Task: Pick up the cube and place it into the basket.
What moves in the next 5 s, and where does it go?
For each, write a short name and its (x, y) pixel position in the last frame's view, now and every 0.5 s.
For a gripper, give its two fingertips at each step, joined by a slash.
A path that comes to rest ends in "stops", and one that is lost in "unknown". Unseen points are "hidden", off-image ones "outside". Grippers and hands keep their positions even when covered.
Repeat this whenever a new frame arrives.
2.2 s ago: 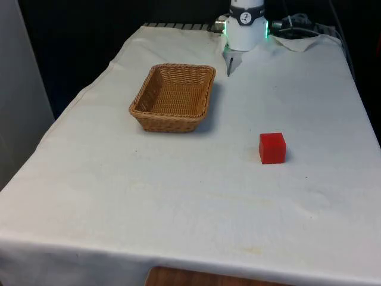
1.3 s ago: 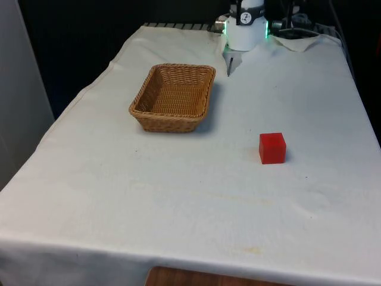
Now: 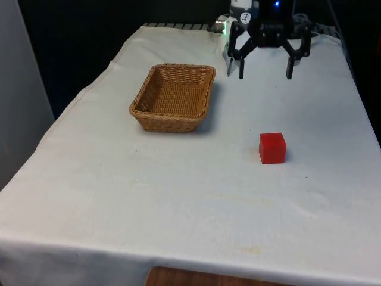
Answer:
red cube: (273, 148) (273, 148) (273, 148) (273, 148) (273, 148) (273, 148) (272, 149) (271, 148) (268, 137) (259, 117) (245, 101)
black two-finger gripper: (241, 78)/(289, 79) (246, 97)/(292, 96) (251, 116)/(295, 114) (255, 135)/(299, 131) (252, 144)/(294, 140) (251, 151)/(292, 148) (255, 153)/(287, 151) (258, 153)/(284, 151) (255, 143)/(282, 141) (245, 123)/(273, 121) (231, 106)/(258, 105)

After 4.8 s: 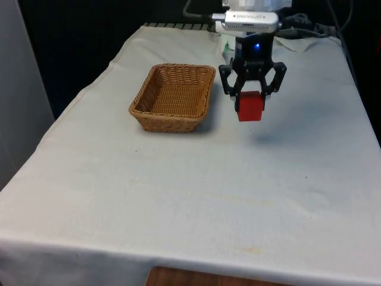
red cube: (251, 106) (236, 93) (221, 80) (206, 78) (190, 76) (174, 73) (170, 72) (169, 80) (170, 88) (170, 95) (170, 95)
black two-finger gripper: (236, 111)/(264, 110) (222, 98)/(249, 97) (208, 85)/(233, 85) (194, 82)/(218, 82) (179, 80)/(202, 80) (164, 77)/(186, 77) (159, 76)/(182, 76) (158, 85)/(180, 85) (160, 92)/(181, 92) (159, 95)/(185, 94) (154, 92)/(189, 92)

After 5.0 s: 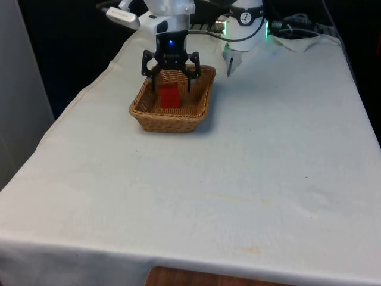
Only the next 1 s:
black two-finger gripper: (154, 92)/(189, 92) (149, 78)/(187, 79) (145, 72)/(184, 73)

